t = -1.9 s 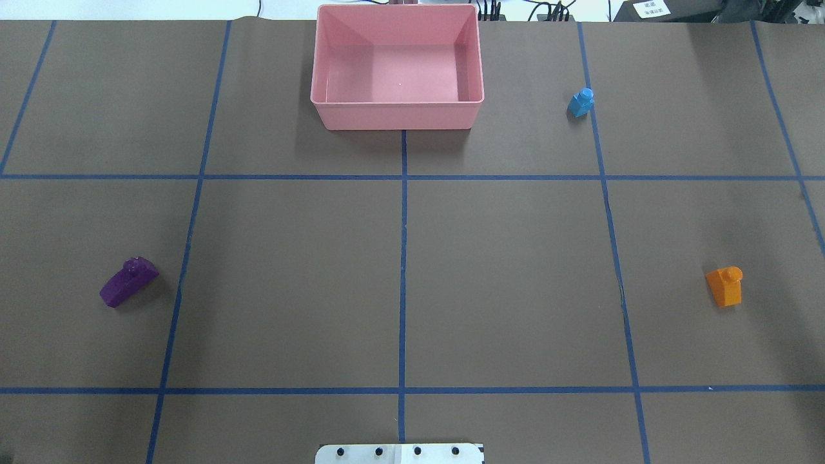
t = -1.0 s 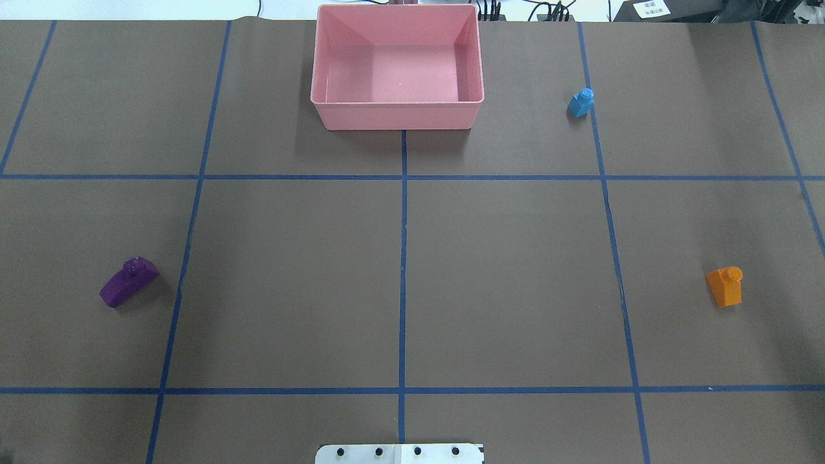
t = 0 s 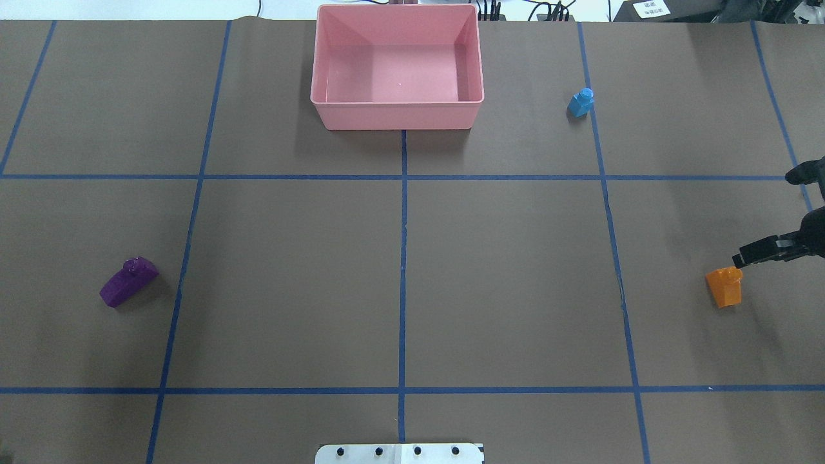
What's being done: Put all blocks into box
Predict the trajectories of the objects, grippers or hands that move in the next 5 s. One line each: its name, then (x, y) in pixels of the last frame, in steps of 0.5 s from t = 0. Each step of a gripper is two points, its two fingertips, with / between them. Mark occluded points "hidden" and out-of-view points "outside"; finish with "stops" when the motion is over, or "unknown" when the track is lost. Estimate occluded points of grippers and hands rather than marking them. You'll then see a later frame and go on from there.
orange block: (724, 286) (724, 286) (726, 287) (711, 265) (636, 194) (537, 113) (486, 70) (460, 52) (451, 92) (457, 94) (458, 94)
robot's right gripper: (730, 265)/(775, 258) (706, 282)/(749, 275) (719, 286)/(737, 284) (705, 266)/(721, 264) (634, 192)/(651, 193) (524, 107)/(543, 110) (461, 49)/(479, 53) (455, 48)/(472, 51) (453, 70)/(471, 72) (444, 68)/(489, 70) (448, 43)/(496, 48)

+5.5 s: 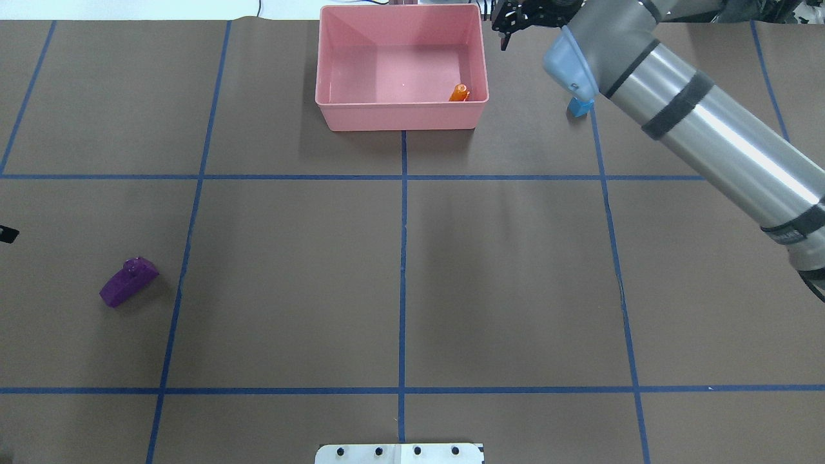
purple block: (129, 281) (129, 281) (129, 281) (129, 281) (137, 277) (155, 269) (225, 225) (298, 145) (330, 85) (337, 67) (342, 55)
robot's left gripper: outside/(13, 237) (39, 239)/(71, 266) (73, 259)/(104, 288) (106, 272)/(134, 300) (123, 281)/(136, 292) (141, 272)/(155, 279) (216, 232)/(232, 231) (293, 146)/(311, 142) (329, 54)/(347, 50) (321, 30)/(338, 27) (324, 44)/(363, 42)
robot's right gripper: (504, 48)/(555, 54) (617, 105)/(672, 105) (679, 145)/(736, 142) (684, 149)/(741, 145) (684, 149)/(740, 146) (681, 149)/(737, 145) (665, 134)/(719, 129) (640, 112)/(690, 107) (626, 100)/(672, 95) (620, 93)/(666, 88) (620, 93)/(666, 89)

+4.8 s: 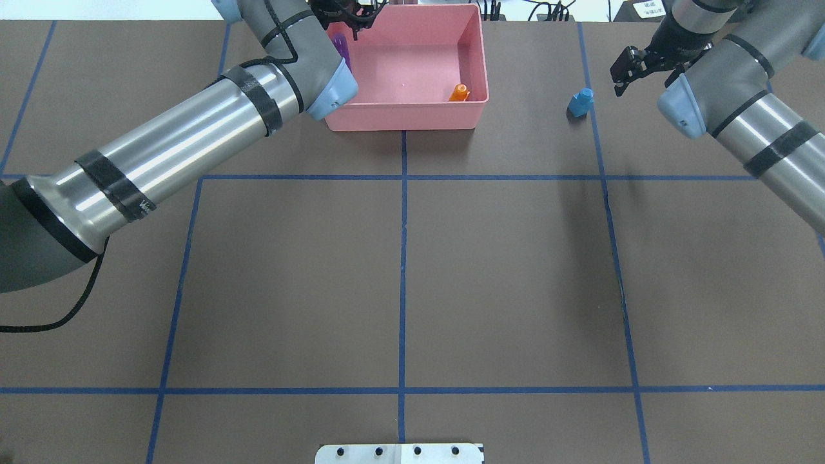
purple block: (342, 55) hidden hidden hidden (344, 79) stops
small blue block: (581, 103) (581, 103) (581, 103) (581, 103) (581, 102) (580, 95) (545, 36) hidden (465, 40) (459, 76) (460, 75)
robot's left gripper: (326, 40)/(348, 37) (326, 42)/(373, 43) (283, 63)/(329, 65) (224, 96)/(268, 101) (221, 101)/(265, 106) (214, 107)/(258, 111) (189, 129)/(233, 135) (186, 133)/(229, 139) (185, 134)/(228, 139) (177, 139)/(221, 144) (120, 179)/(163, 190)
robot's right gripper: (619, 92)/(665, 88) (615, 90)/(661, 85) (593, 82)/(635, 77) (570, 94)/(610, 86) (575, 103)/(594, 99) (570, 83)/(586, 82) (529, 24)/(545, 29) (477, 10)/(493, 16) (456, 25)/(481, 31) (453, 20)/(499, 30) (502, 31)/(552, 38)

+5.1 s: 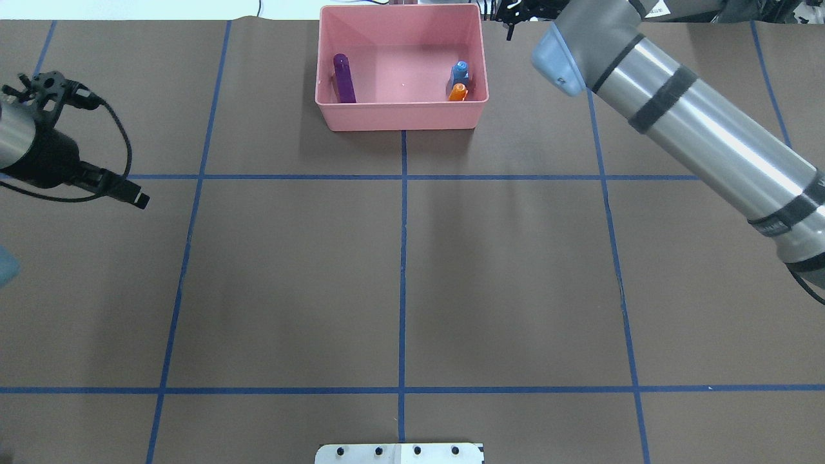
robot's left gripper: (106, 188)/(148, 201) outside/(27, 289) outside outside outside outside outside outside outside outside outside
robot's right gripper: (512, 38)/(562, 44) (602, 97)/(655, 100) (664, 138)/(721, 138) (672, 143)/(730, 143) (672, 141)/(730, 140) (670, 138)/(729, 137) (671, 136)/(730, 134) (671, 133)/(730, 132) stops

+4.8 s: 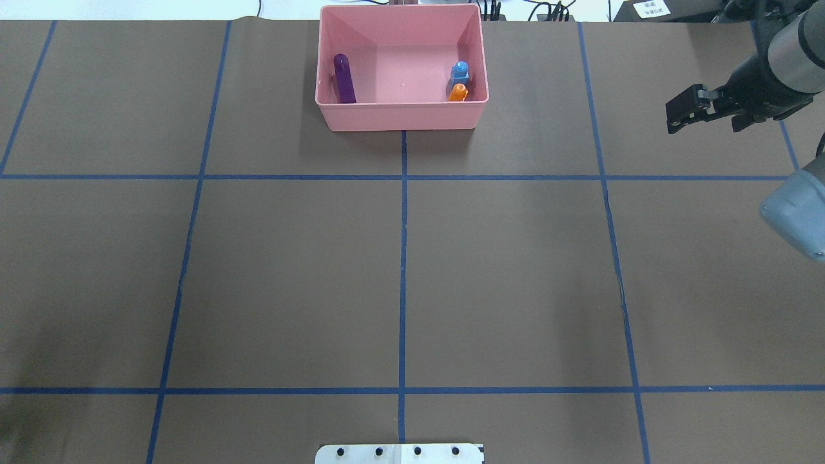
long blue block: hidden hidden hidden (53, 427) (105, 357) (179, 260) (246, 175) (307, 101) (358, 51) hidden hidden
robot's left gripper: outside outside outside/(14, 446) (33, 419)/(50, 416) (92, 349)/(108, 346) (158, 236)/(175, 231) (238, 143)/(257, 138) (306, 63)/(325, 58) (344, 26)/(361, 20) (366, 45)/(383, 38) (372, 65)/(416, 49)
robot's right gripper: (670, 128)/(730, 126) (671, 129)/(731, 127) (677, 135)/(737, 133) (718, 173)/(781, 170) (770, 214)/outside (776, 222)/outside (776, 224)/outside (779, 226)/outside (805, 226)/outside outside outside

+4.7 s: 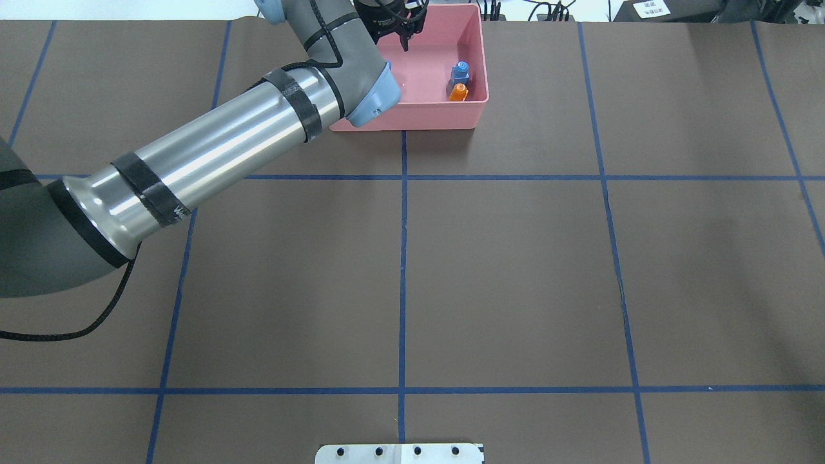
robot's left gripper: (371, 58)/(395, 48) (373, 67)/(419, 51) (303, 104)/(353, 105) (187, 148)/(235, 162) (165, 155)/(213, 171) stops

